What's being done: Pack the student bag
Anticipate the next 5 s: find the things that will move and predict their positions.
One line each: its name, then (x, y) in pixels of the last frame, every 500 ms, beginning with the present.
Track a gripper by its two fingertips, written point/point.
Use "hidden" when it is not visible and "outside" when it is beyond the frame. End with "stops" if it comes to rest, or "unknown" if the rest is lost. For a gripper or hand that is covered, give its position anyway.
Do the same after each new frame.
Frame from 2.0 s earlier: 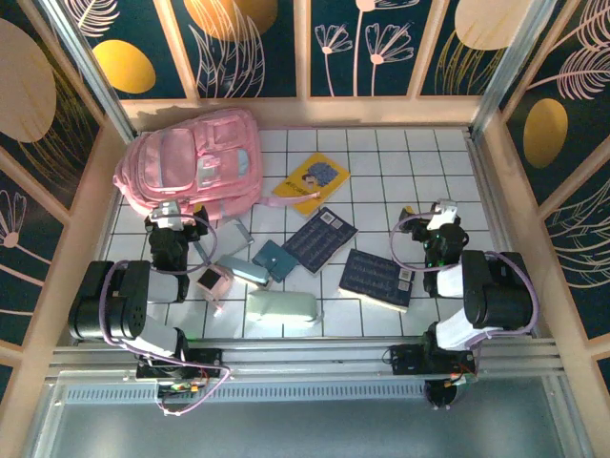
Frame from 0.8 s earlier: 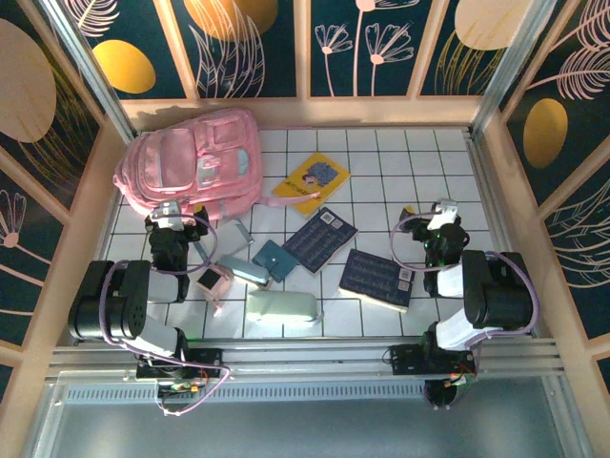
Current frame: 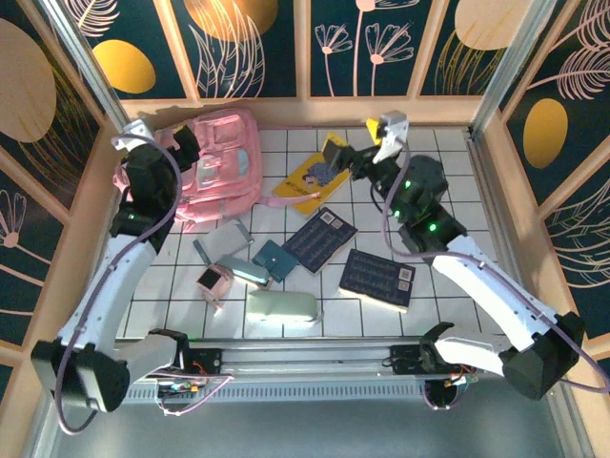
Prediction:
pink backpack: (191, 166) (191, 166) (189, 167) (183, 170) (194, 168) (201, 167) (199, 170) (201, 169) (203, 169) stops
robot's left gripper: (143, 148)/(179, 130) (135, 160)/(166, 144) (139, 180)/(165, 170) (145, 178)/(146, 178) (164, 166)/(164, 165) (170, 155)/(170, 154) (168, 155)/(169, 154) (171, 148)/(171, 148) (172, 147)/(172, 147) (180, 145)/(180, 145) (178, 143)/(178, 143)
robot's right gripper: (331, 134)/(368, 123) (312, 164)/(344, 159) (315, 172)/(347, 165) (308, 177)/(331, 172) (292, 183)/(314, 183) (261, 184)/(285, 192) (253, 167)/(266, 171) (275, 178)/(289, 186) (276, 137)/(289, 147) (266, 155)/(278, 166) (268, 160)/(269, 161)

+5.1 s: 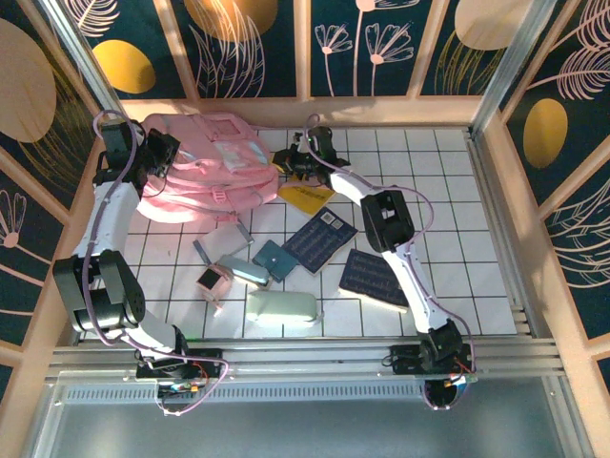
pink backpack: (207, 169) (231, 142) (263, 141) (300, 157) (320, 168) (328, 175) (339, 177) (340, 177) (340, 177) (340, 177) (340, 171)
robot's left gripper: (178, 143)/(178, 143) (174, 119)/(174, 119) (253, 121)/(253, 121) (303, 142)/(303, 142) (294, 139)/(294, 139) (300, 143)/(300, 143) (312, 140)/(312, 140) (314, 138)/(314, 138) (314, 138)/(314, 138) (315, 138)/(315, 138) (310, 136)/(313, 132)
robot's right gripper: (269, 161)/(270, 161) (289, 129)/(289, 129) (353, 156)/(353, 156) (371, 184)/(396, 189) (338, 150)/(365, 156) (358, 181)/(391, 190) (372, 146)/(402, 158) (340, 150)/(353, 167) (340, 152)/(351, 172) (339, 154)/(349, 173) (341, 159)/(341, 159)

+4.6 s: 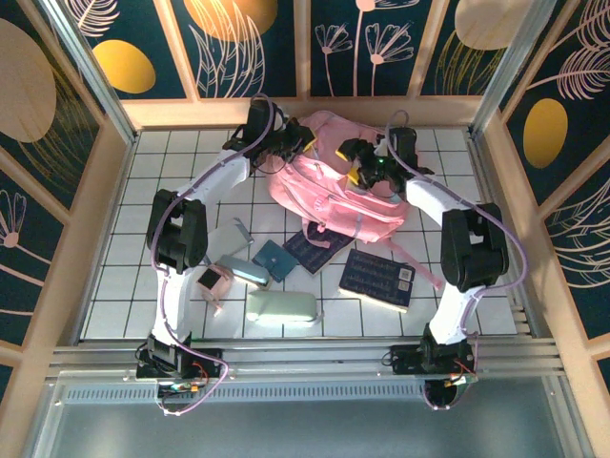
pink backpack: (340, 177) (340, 170) (339, 162) (340, 159) (341, 160) (341, 160) (341, 159) (341, 159) (342, 160) (344, 163) (346, 164)
robot's left gripper: (315, 138)/(315, 138) (309, 135)/(316, 127) (287, 170)/(299, 167) (303, 196)/(316, 196) (311, 198)/(322, 200) (315, 205)/(325, 208) (318, 203)/(328, 205) (323, 207)/(331, 209) (327, 203)/(328, 203) (320, 204)/(324, 205) (314, 206)/(326, 210)
robot's right gripper: (338, 152)/(346, 170) (341, 159)/(341, 159) (346, 148)/(346, 148) (350, 137)/(350, 138) (351, 139)/(351, 139) (352, 137)/(352, 138) (353, 137)/(353, 137) (352, 137)/(352, 137) (353, 137)/(353, 137) (355, 140)/(355, 141) (355, 142)/(355, 142)

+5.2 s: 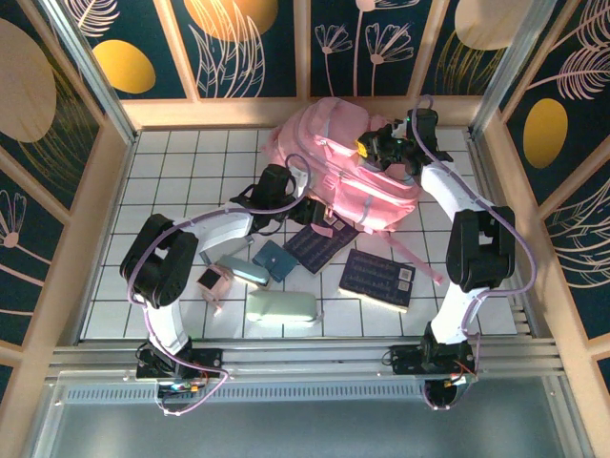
pink backpack: (346, 164) (346, 164) (345, 163) (345, 162) (343, 161) (342, 162) (341, 168) (346, 167) (348, 166) (351, 165) (361, 166)
robot's left gripper: (315, 207)/(325, 210) (319, 211)/(328, 215) (323, 205)/(333, 210) (323, 206)/(331, 209) (323, 204)/(326, 205) (315, 204)/(316, 204) (320, 209)/(320, 209) (334, 213)/(334, 213) (340, 214)/(341, 214) (337, 212)/(337, 212) (320, 208)/(321, 208)
robot's right gripper: (355, 142)/(355, 142) (355, 142)/(355, 142) (355, 141)/(355, 142) (354, 141)/(354, 141) (354, 142)/(354, 142) (350, 143)/(350, 143) (352, 136)/(368, 150) (363, 189)/(373, 216) (364, 194)/(366, 215) (368, 202)/(368, 203) (381, 204)/(381, 205)

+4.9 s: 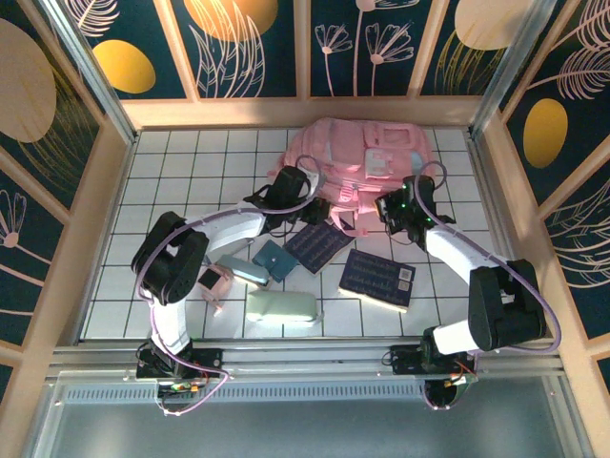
pink backpack: (358, 165) (373, 168) (385, 166) (387, 169) (388, 172) (388, 172) (388, 172) (385, 174) (380, 180) stops
robot's left gripper: (327, 209)/(328, 209) (307, 203)/(307, 203) (302, 191)/(302, 191) (296, 192)/(308, 194) (298, 197)/(310, 200) (300, 194)/(311, 197) (299, 194)/(310, 197) (296, 194)/(308, 198) (305, 185)/(319, 192) (309, 193)/(323, 200) (314, 204)/(329, 212)
robot's right gripper: (378, 204)/(378, 204) (399, 202)/(400, 202) (418, 187)/(422, 198) (390, 167)/(409, 184) (364, 168)/(378, 174) (355, 162)/(361, 164) (354, 170)/(361, 172) (360, 166)/(360, 166) (369, 150)/(369, 150) stops

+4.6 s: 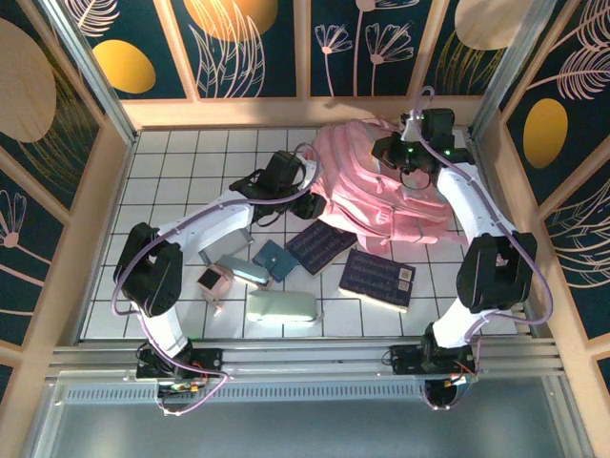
pink backpack: (383, 181) (382, 181) (382, 181) (381, 181) (381, 181) (381, 181) (380, 184) (384, 187) (389, 190) (395, 192) (397, 192)
robot's left gripper: (308, 198)/(322, 205) (314, 206)/(329, 214) (319, 208)/(336, 216) (320, 205)/(335, 211) (326, 206)/(329, 207) (325, 204)/(331, 207) (326, 204)/(327, 204) (329, 213)/(329, 213) (345, 209)/(346, 209) (353, 213)/(353, 213) (348, 205)/(349, 205)
robot's right gripper: (371, 151)/(371, 151) (371, 150)/(371, 150) (371, 150)/(371, 150) (370, 147)/(370, 147) (369, 147)/(369, 147) (366, 149)/(366, 149) (367, 150)/(367, 150) (384, 148)/(401, 163) (378, 203)/(381, 230) (362, 201)/(364, 212) (366, 196)/(366, 196)

